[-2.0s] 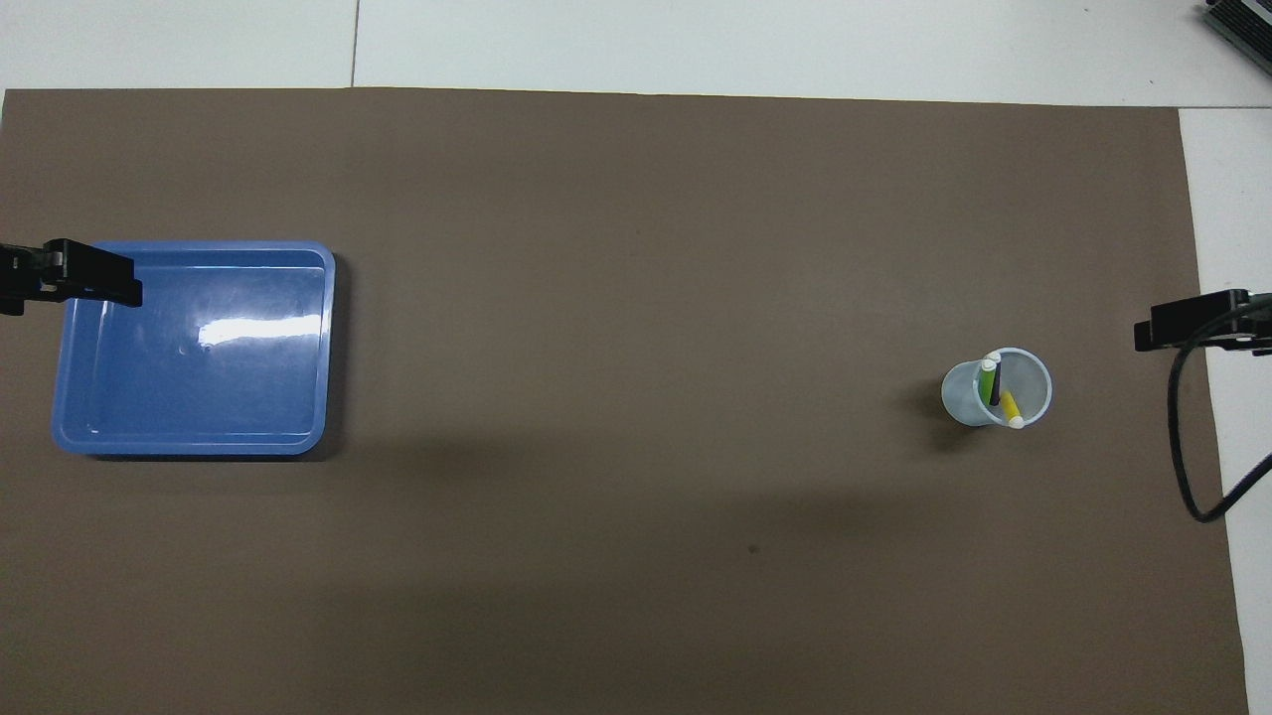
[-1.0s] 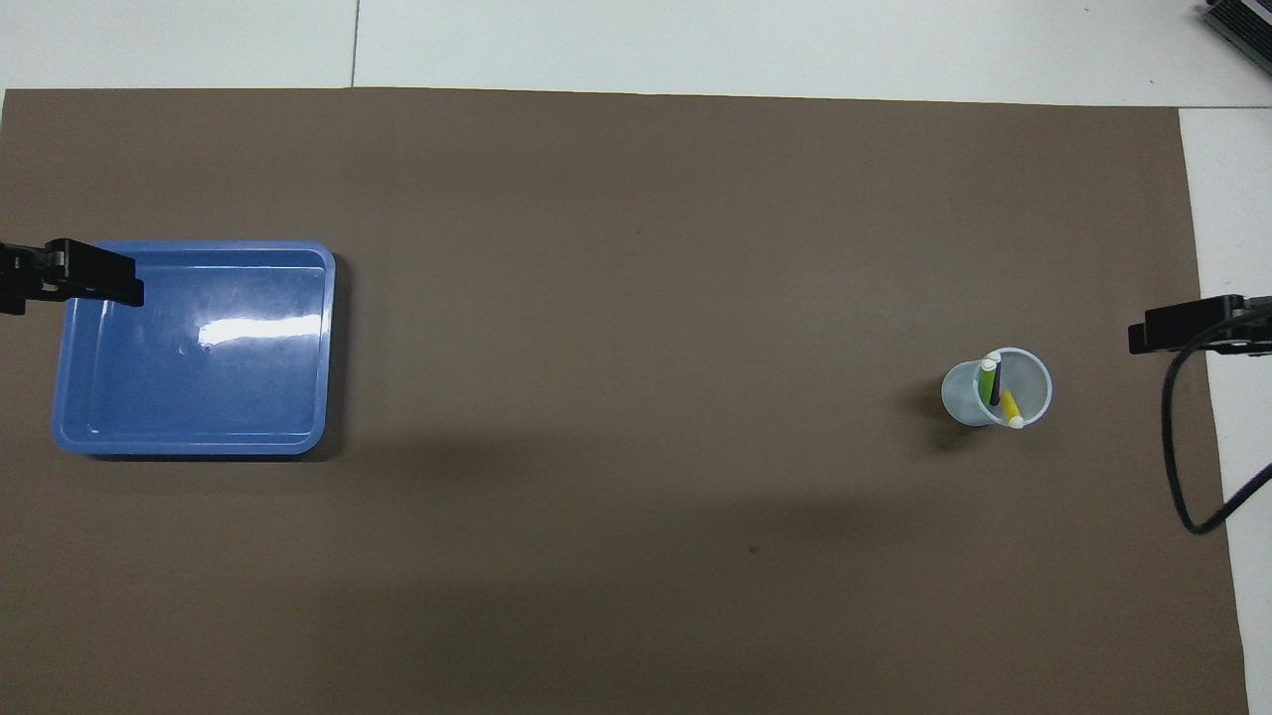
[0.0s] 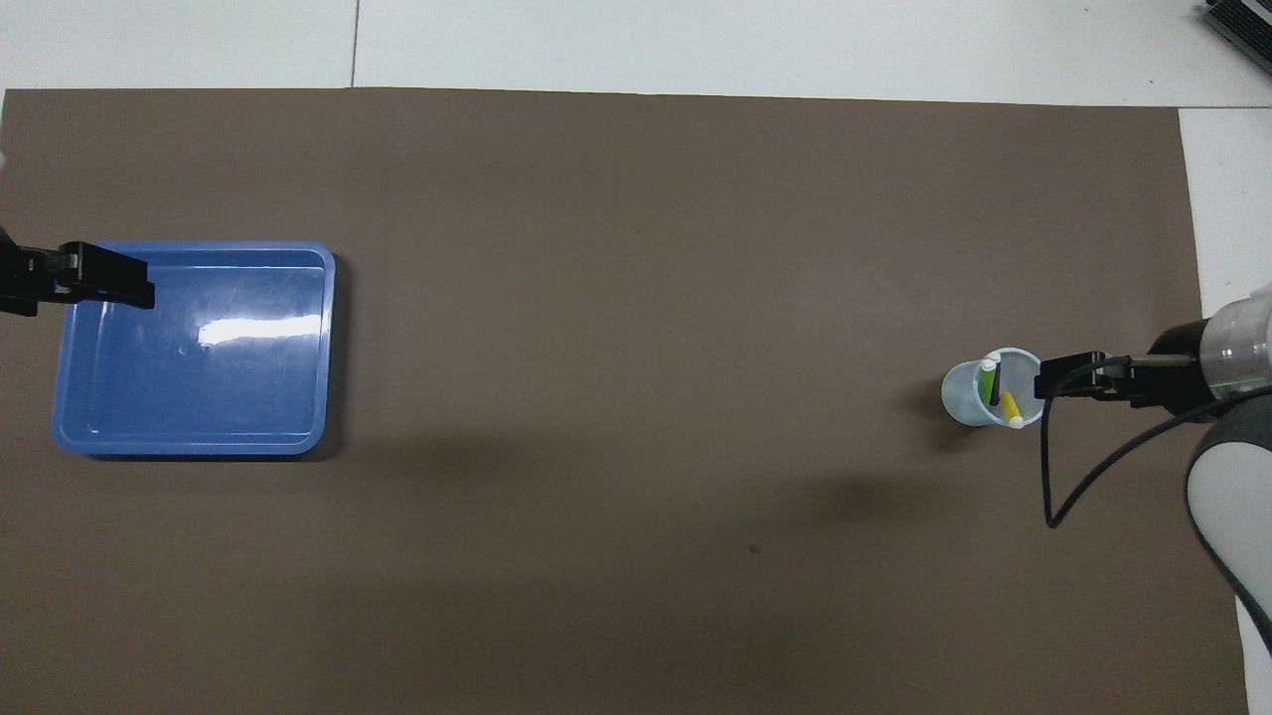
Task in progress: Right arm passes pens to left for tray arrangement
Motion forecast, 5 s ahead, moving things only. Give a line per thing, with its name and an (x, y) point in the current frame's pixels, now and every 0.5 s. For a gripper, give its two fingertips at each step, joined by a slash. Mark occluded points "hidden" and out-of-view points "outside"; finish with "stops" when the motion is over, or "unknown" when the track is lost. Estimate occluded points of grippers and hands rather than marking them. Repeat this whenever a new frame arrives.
yellow pen: (1008, 405) (1008, 405) hidden hidden hidden hidden hidden (1028, 381) (1065, 343) (971, 300) (818, 270)
green pen: (986, 381) (986, 381) (986, 381) (986, 381) (986, 381) (987, 384) (991, 400) (1012, 403) stops
robot's left gripper: (145, 296)/(35, 304) (161, 298)/(53, 306) (168, 304)/(62, 312) (203, 305)/(109, 320) (252, 325)/(169, 357) (311, 361)/(236, 397) (362, 372)/(302, 420) (378, 318)/(345, 387) (402, 309)/(381, 388) (423, 316)/(399, 395) (442, 303)/(428, 391)
robot's right gripper: (1105, 384)/(1016, 373) (1071, 411)/(990, 401) (1052, 431)/(986, 423) (1059, 426)/(996, 418) (1046, 424)/(998, 418) (1035, 423)/(1004, 420) (1025, 422)/(1011, 420) (1043, 405)/(1028, 404) (1123, 369)/(1105, 367) (1029, 329)/(1014, 325) (844, 306)/(830, 298)

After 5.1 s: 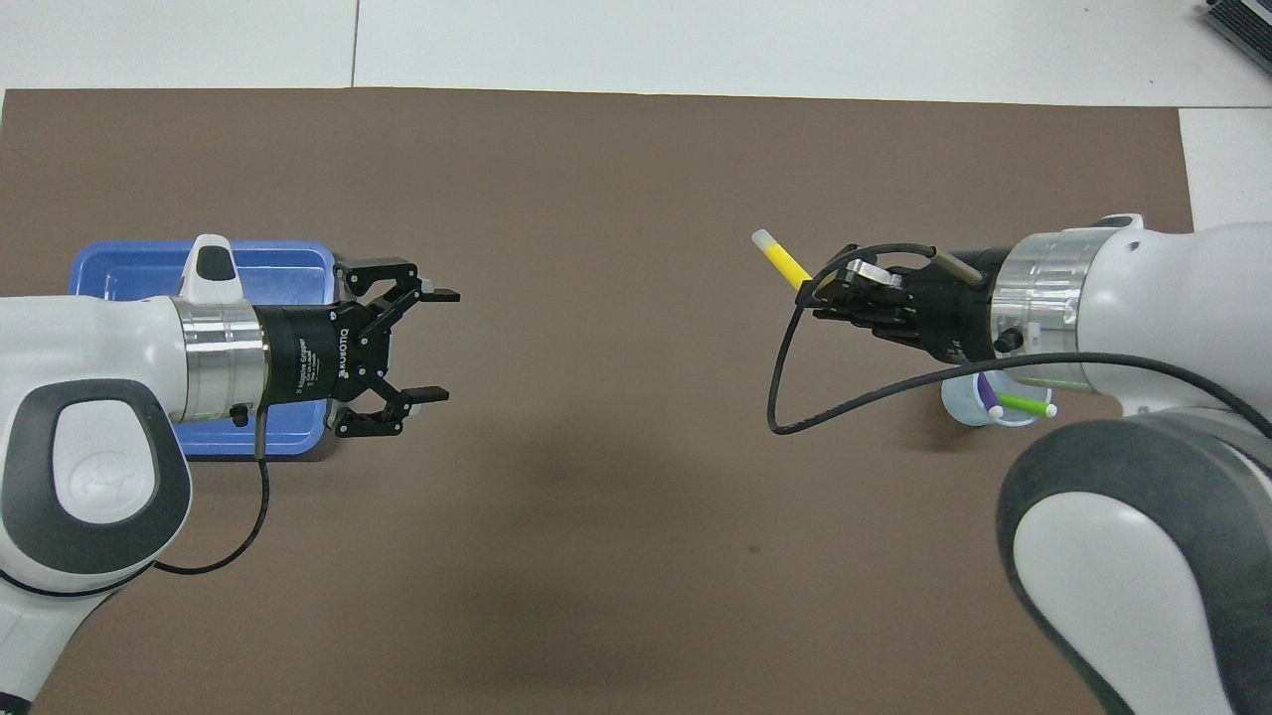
yellow pen: (787, 264) (693, 300) (610, 356) (597, 364) (584, 371) (584, 371) (584, 371) (582, 374) (580, 388) (574, 387) (578, 403)
robot's left gripper: (449, 294)/(440, 385) (475, 251)/(487, 350) (514, 253)/(537, 351) (561, 272)/(586, 369) (577, 312)/(582, 403) (576, 319)/(577, 402) (584, 336)/(584, 397) (584, 347)/(585, 389) (583, 367)/(583, 391) stops
robot's right gripper: (817, 303)/(803, 295) (695, 359)/(680, 351) (630, 407)/(614, 400) (615, 424)/(598, 418) (609, 430)/(592, 424) (609, 429)/(592, 423) (609, 429)/(592, 423) (610, 427)/(593, 421) (618, 410)/(601, 404) (620, 414)/(597, 405) (670, 421)/(587, 386)

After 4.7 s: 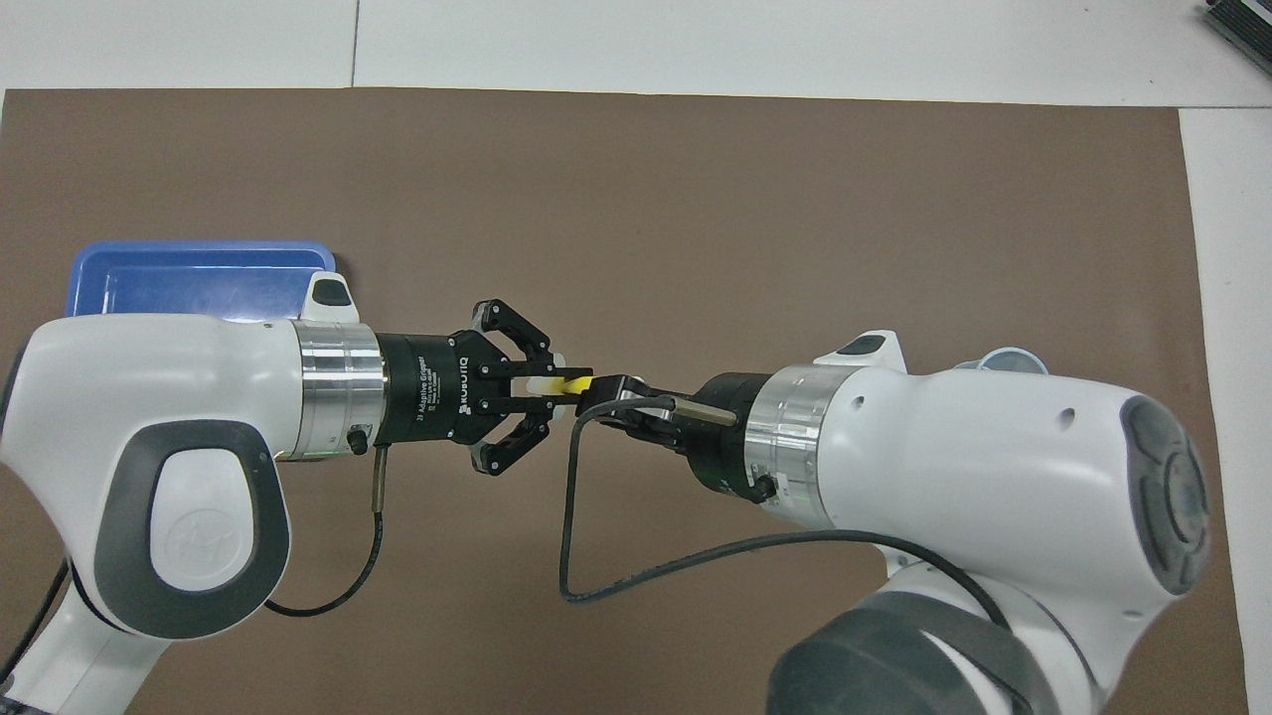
yellow pen: (570, 385) (582, 412) (572, 438) (539, 463) (469, 479) (359, 470) (278, 442) (255, 409) (263, 384) (264, 370) (263, 358)
purple pen: hidden hidden (988, 393) (988, 393) (988, 393) (988, 393) hidden hidden hidden hidden (1015, 366)
robot's left gripper: (583, 370)/(583, 390) (580, 382)/(579, 401) (566, 410)/(560, 428) (543, 433)/(534, 450) (472, 458)/(459, 468) (368, 447)/(353, 452) (277, 430)/(261, 431) (268, 394)/(253, 395) (273, 371)/(258, 371) (270, 355)/(256, 355) (273, 346)/(260, 346)
robot's right gripper: (631, 423)/(584, 406) (710, 392)/(632, 349) (899, 327)/(826, 285) (1050, 340)/(962, 325) (1046, 385)/(962, 374) (1024, 403)/(966, 392) (1017, 401)/(968, 392) (1009, 405)/(970, 398) (998, 405)/(981, 402) (1002, 403)/(986, 400) (1039, 384)/(1022, 382)

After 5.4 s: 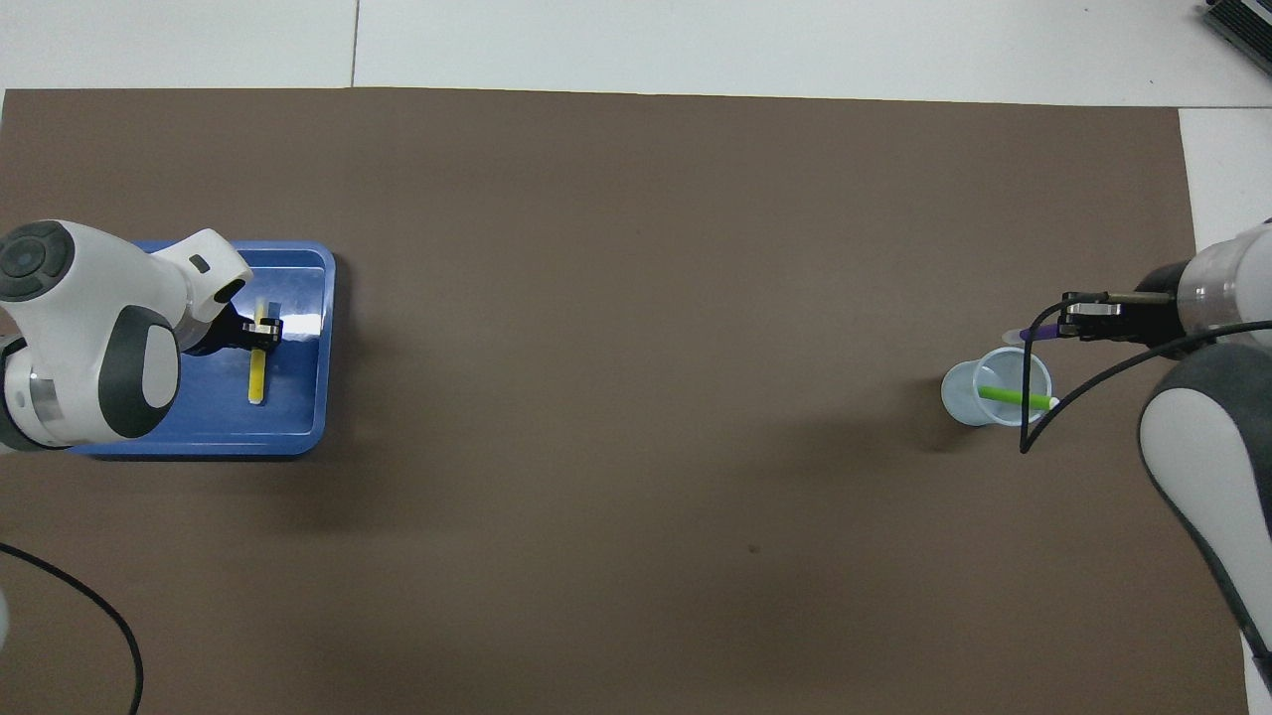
purple pen: (1041, 334) (977, 283) (871, 263) (752, 264) (644, 289) (595, 330) (586, 348) (574, 360) stops
robot's left gripper: (267, 342)/(254, 341) (287, 335)/(240, 341) (276, 306)/(220, 317) (279, 235)/(246, 281) (290, 192)/(274, 271) (329, 216)/(316, 302) (356, 224)/(345, 315) (416, 236)/(410, 328) (532, 242)/(533, 332) (560, 251)/(563, 342) (539, 269)/(535, 362)
robot's right gripper: (1083, 330)/(1065, 328) (1032, 281)/(1014, 277) (891, 264)/(875, 255) (795, 261)/(780, 250) (675, 307)/(660, 296) (630, 352)/(615, 342) (620, 366)/(605, 357) (605, 379)/(589, 370) stops

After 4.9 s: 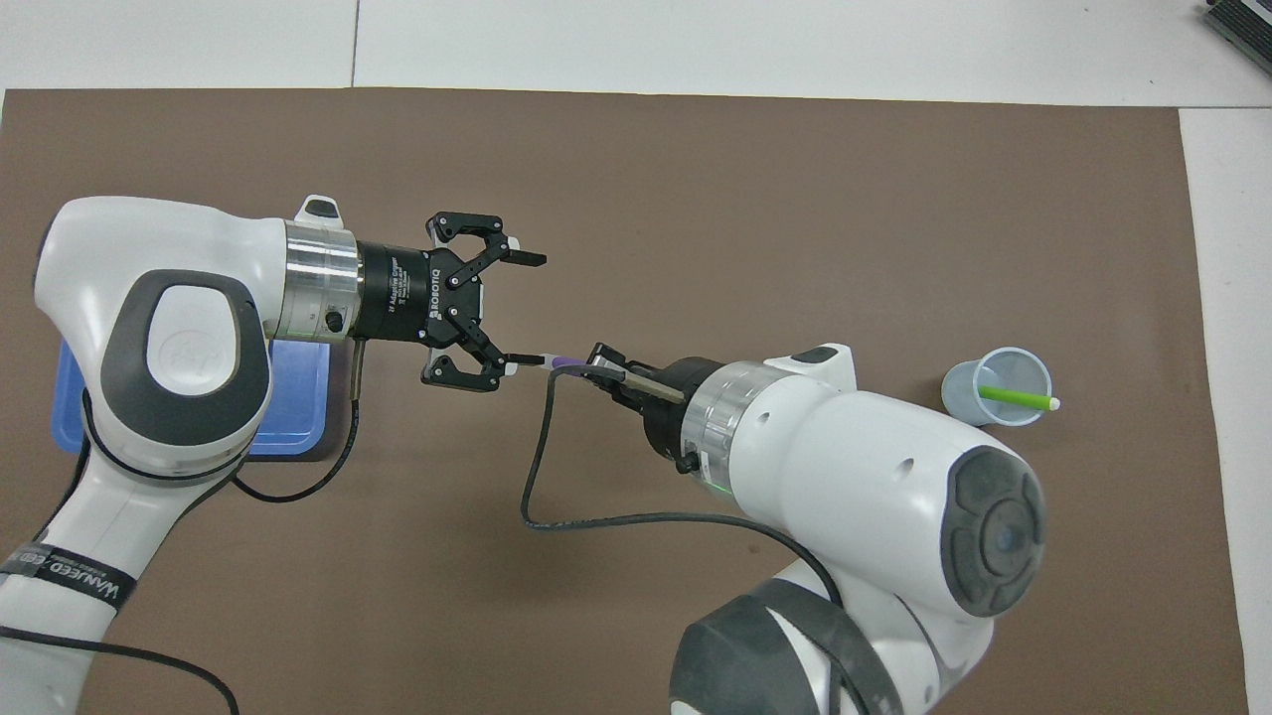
purple pen: (570, 367) (570, 367) (570, 367) (570, 367) (571, 366) (572, 365) (572, 369) (565, 371) (542, 401) (483, 423) (399, 436)
robot's left gripper: (538, 259)/(537, 351) (541, 304)/(537, 387) (540, 311)/(541, 392) (579, 317)/(582, 391) (591, 332)/(593, 380) (594, 348)/(594, 376) (592, 360)/(592, 378) (576, 362)/(574, 381) (563, 390)/(558, 409) (494, 431)/(481, 444) (368, 416)/(353, 420)
robot's right gripper: (608, 377)/(592, 369) (608, 377)/(592, 368) (608, 377)/(592, 368) (609, 376)/(593, 368) (609, 376)/(593, 368) (609, 374)/(594, 366) (613, 367)/(598, 358) (626, 372)/(588, 350) (732, 342)/(662, 297) (942, 320)/(863, 305) (1077, 338)/(996, 358)

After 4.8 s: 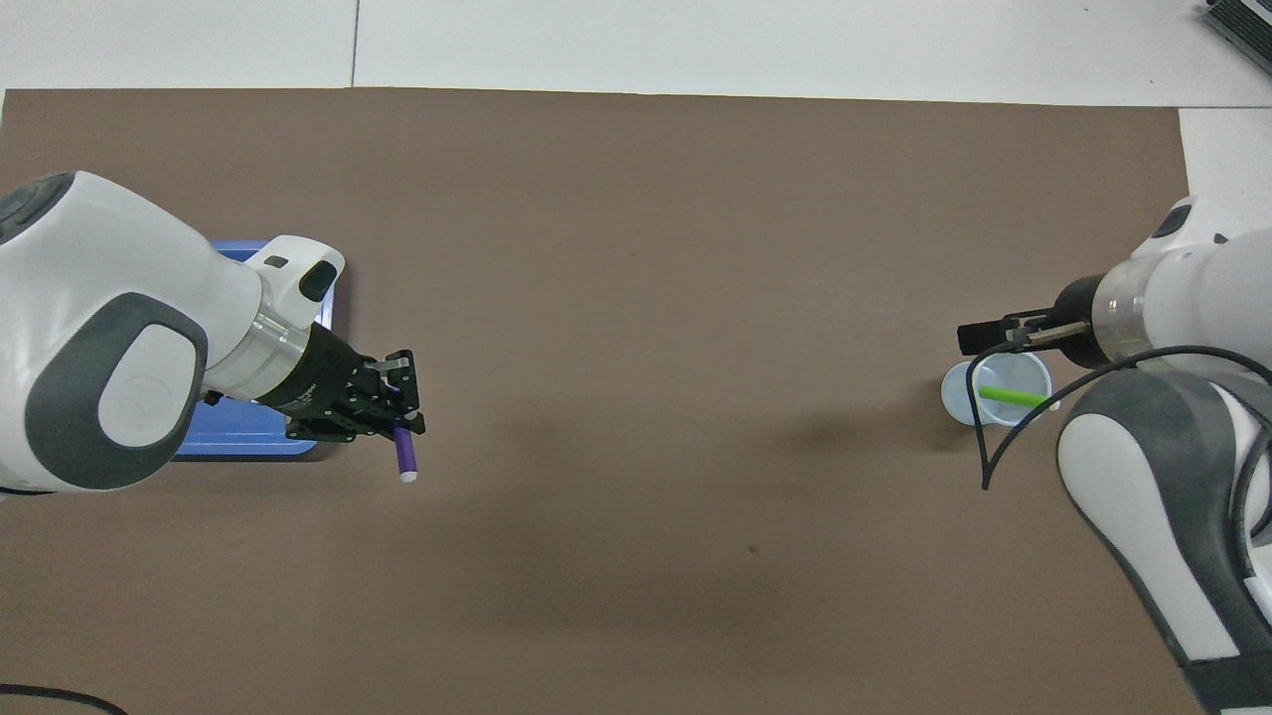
purple pen: (401, 437) (394, 435) (204, 373) (158, 355) (172, 351) (186, 350) (194, 347) stops
green pen: (1018, 399) (1018, 399) (1018, 399) (1018, 399) (1014, 398) (1011, 393) (1013, 376) (1003, 341) (923, 304) (808, 297) (705, 318)
robot's left gripper: (418, 423)/(404, 430) (285, 400)/(269, 400) (191, 371)/(174, 370) (162, 361)/(146, 360) (183, 355)/(168, 355) (197, 354)/(183, 355) (199, 348)/(185, 350) (222, 338)/(166, 346) (217, 308)/(144, 321) (237, 302)/(164, 317) (288, 295)/(221, 332)
robot's right gripper: (1049, 324)/(964, 337) (1063, 365)/(1000, 384) (1067, 397)/(1023, 413) (1066, 401)/(1029, 414) (1054, 401)/(1030, 410) (1048, 403)/(1034, 407) (1049, 375)/(1034, 379) (1073, 328)/(1057, 329) (969, 298)/(953, 295) (833, 289)/(819, 282) (755, 311)/(741, 303)

